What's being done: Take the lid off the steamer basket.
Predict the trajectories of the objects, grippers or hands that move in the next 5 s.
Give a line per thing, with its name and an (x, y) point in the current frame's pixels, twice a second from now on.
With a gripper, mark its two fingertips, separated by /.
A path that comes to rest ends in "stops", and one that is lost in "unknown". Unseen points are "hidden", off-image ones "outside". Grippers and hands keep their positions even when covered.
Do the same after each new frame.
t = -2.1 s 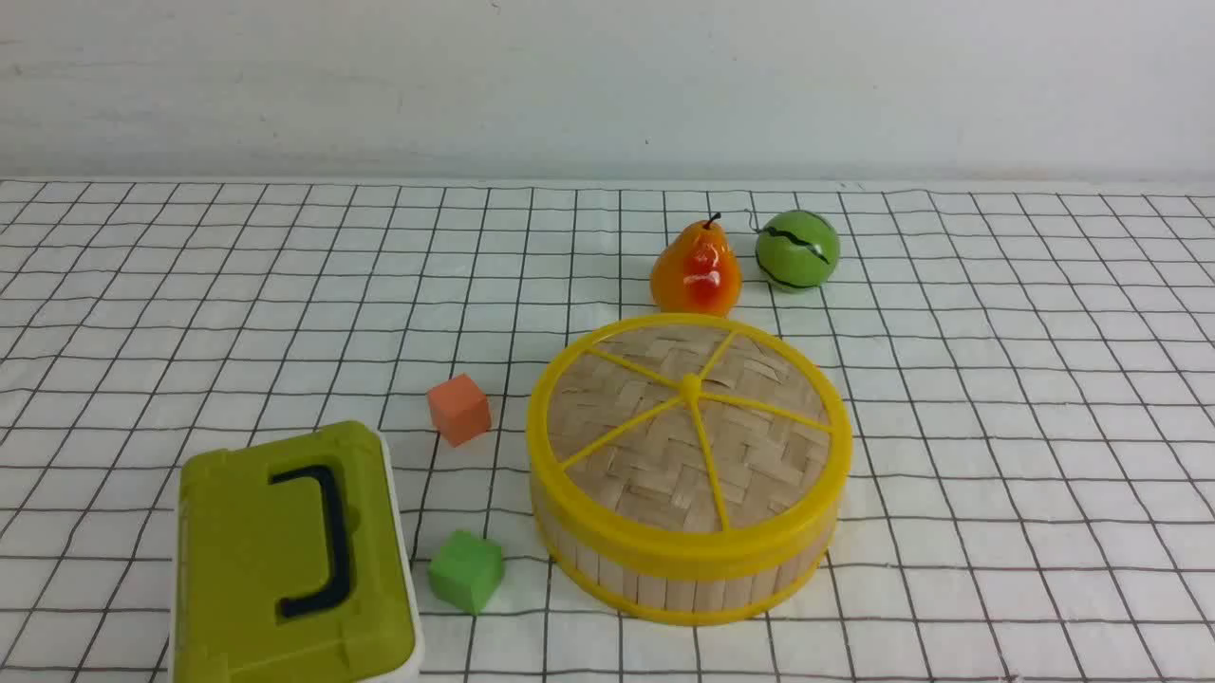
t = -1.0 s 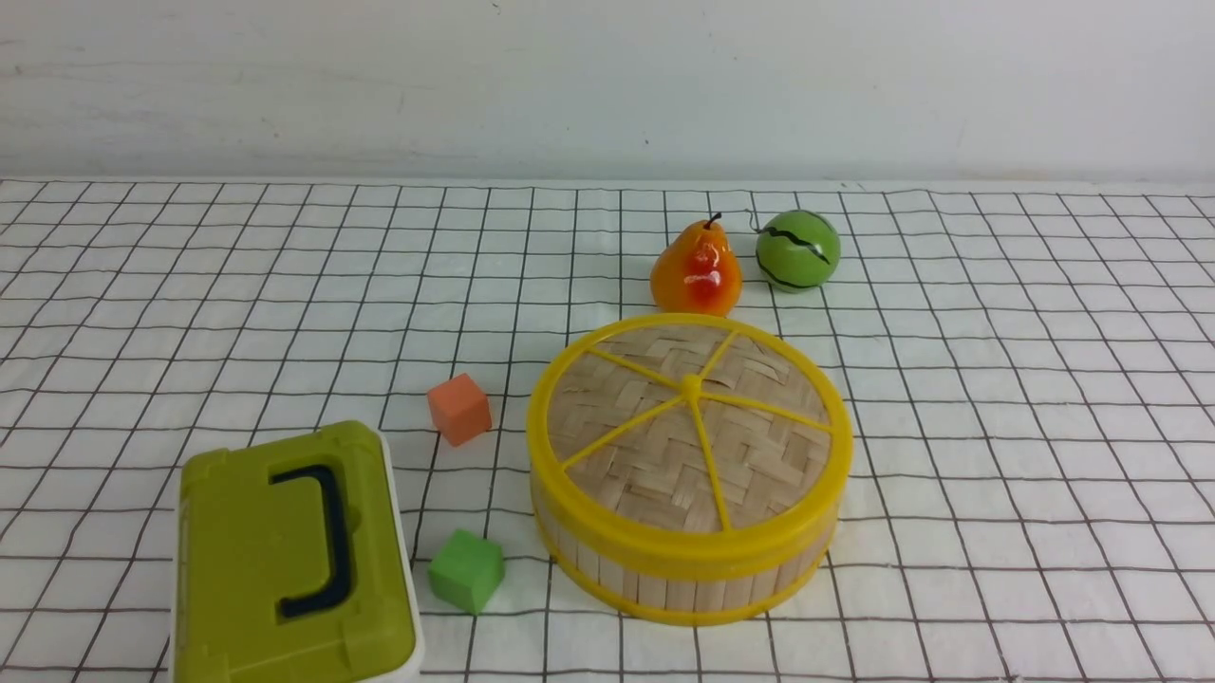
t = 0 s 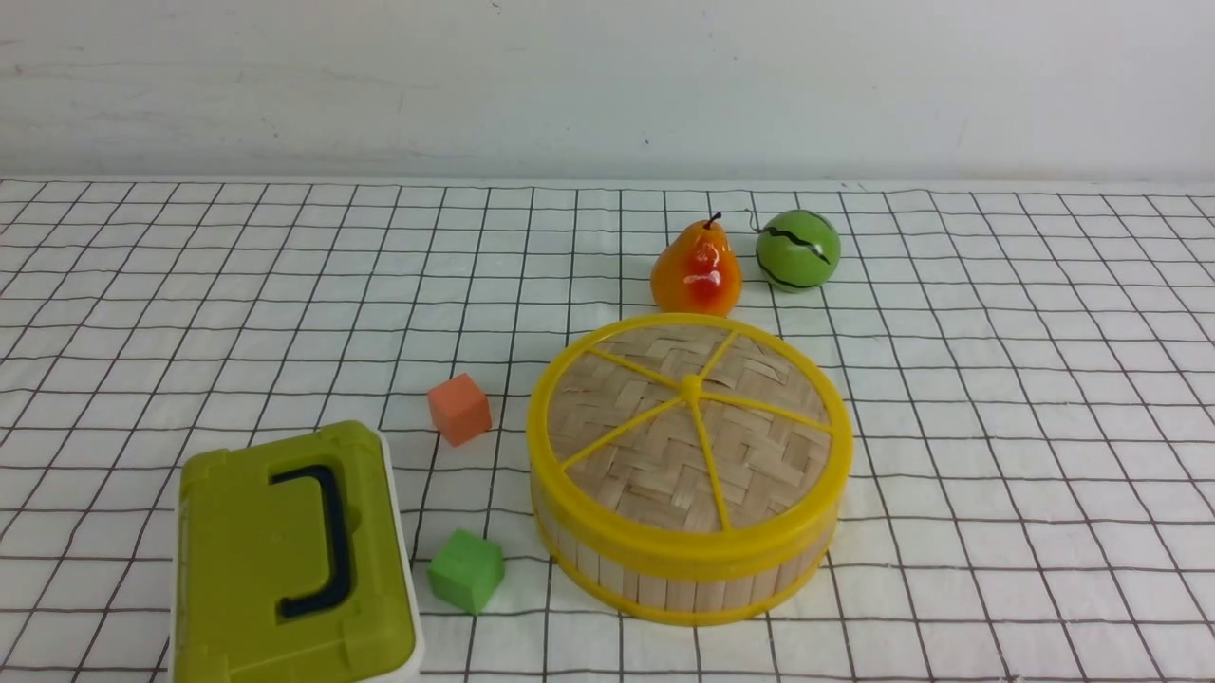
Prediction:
yellow-rimmed woven steamer lid: (689, 442) (689, 442) (689, 442) (689, 442) (689, 442) (689, 442) (689, 442) (689, 442) (771, 388) (1045, 293) (1044, 451)
robot's right gripper: outside outside outside (1173, 584)/(1173, 584) (1090, 539)/(1091, 538) (801, 433)/(833, 402) (673, 389)/(732, 351) (672, 397)/(709, 373) (720, 309)/(735, 300) (1084, 254)/(1105, 250) (1029, 415)/(1047, 413)

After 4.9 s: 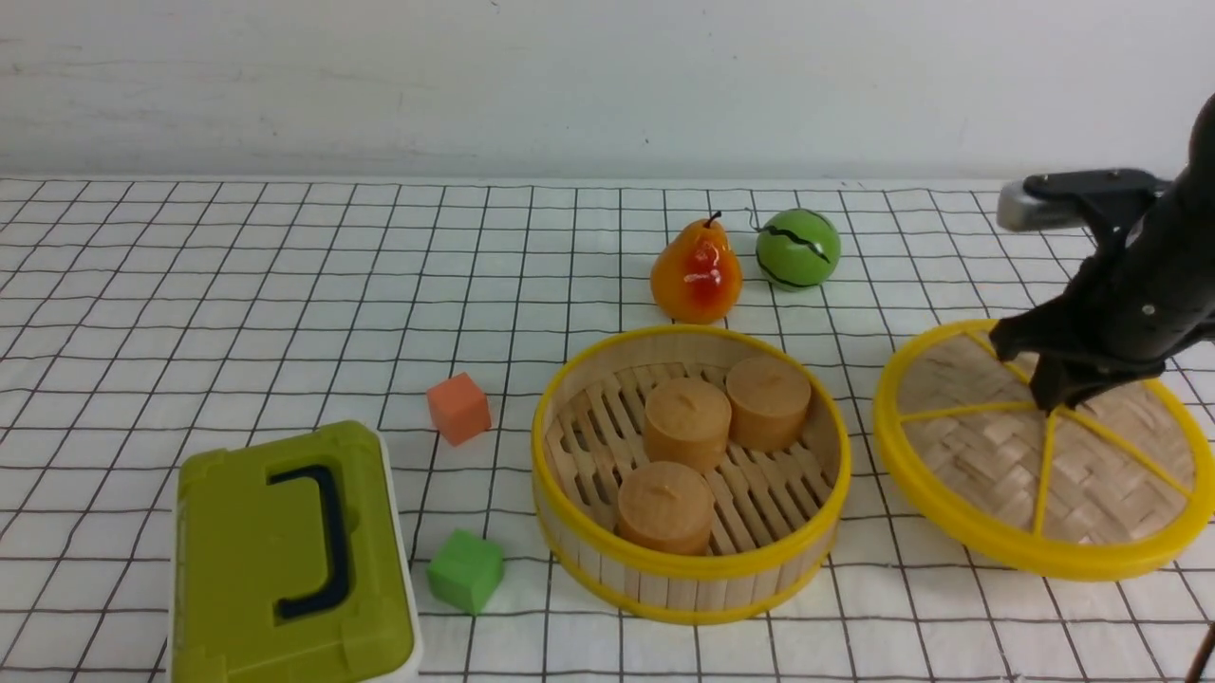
yellow-rimmed woven steamer lid: (1046, 448) (1037, 466) (1027, 484) (1021, 495) stops
robot's right gripper: (1039, 394)/(1057, 392) (1005, 447)/(1045, 443) (1139, 208)/(1161, 206) outside outside outside outside outside outside stops

